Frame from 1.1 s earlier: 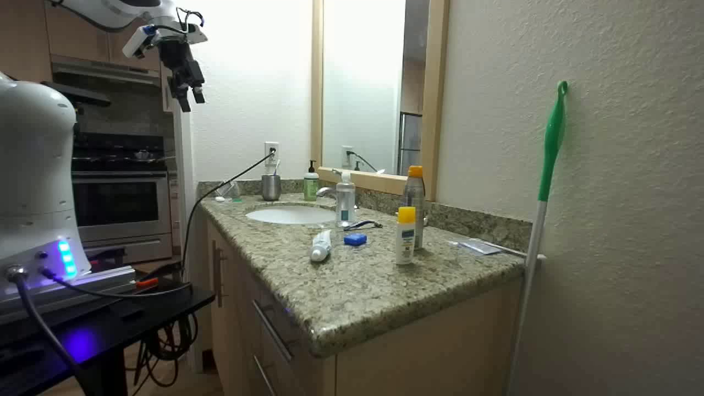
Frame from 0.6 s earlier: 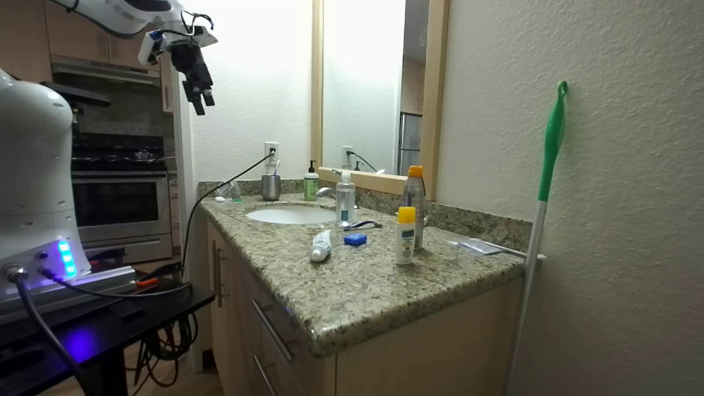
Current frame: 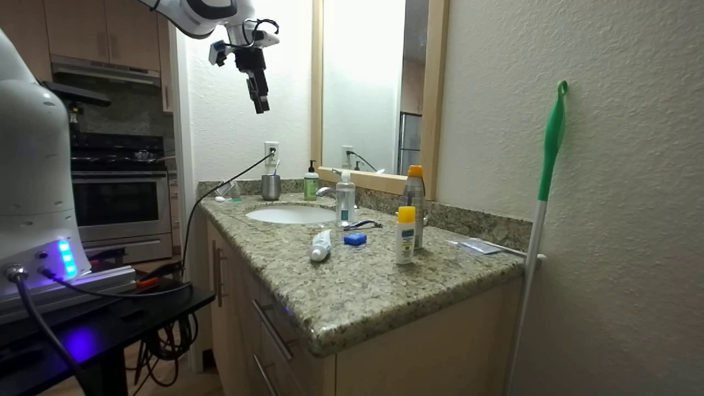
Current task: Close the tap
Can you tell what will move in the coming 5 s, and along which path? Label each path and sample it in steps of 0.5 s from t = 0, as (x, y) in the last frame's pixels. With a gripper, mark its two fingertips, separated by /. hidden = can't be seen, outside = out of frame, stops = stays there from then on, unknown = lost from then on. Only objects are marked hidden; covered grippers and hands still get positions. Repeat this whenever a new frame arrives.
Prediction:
gripper: (267, 111)/(261, 114) (280, 121)/(278, 123) (302, 141)/(303, 138) (305, 145)/(308, 143) (330, 162)/(334, 160) (335, 163)/(339, 161) (337, 172)/(340, 169) (332, 171)/(335, 169) (331, 171)/(334, 170) (322, 174)/(325, 172) (324, 171)/(327, 168)

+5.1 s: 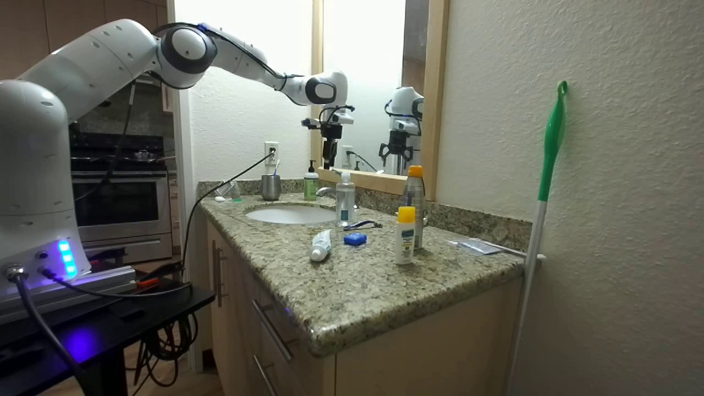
gripper: (326, 170)/(330, 167) (330, 169)/(334, 166) (332, 174)/(336, 171) (331, 174)/(336, 170) (325, 174)/(329, 171) (308, 185)/(314, 186) (316, 161)/(319, 162) (319, 163)/(324, 165) (319, 167)/(324, 169) (327, 173)/(332, 173) (326, 178)/(332, 178)

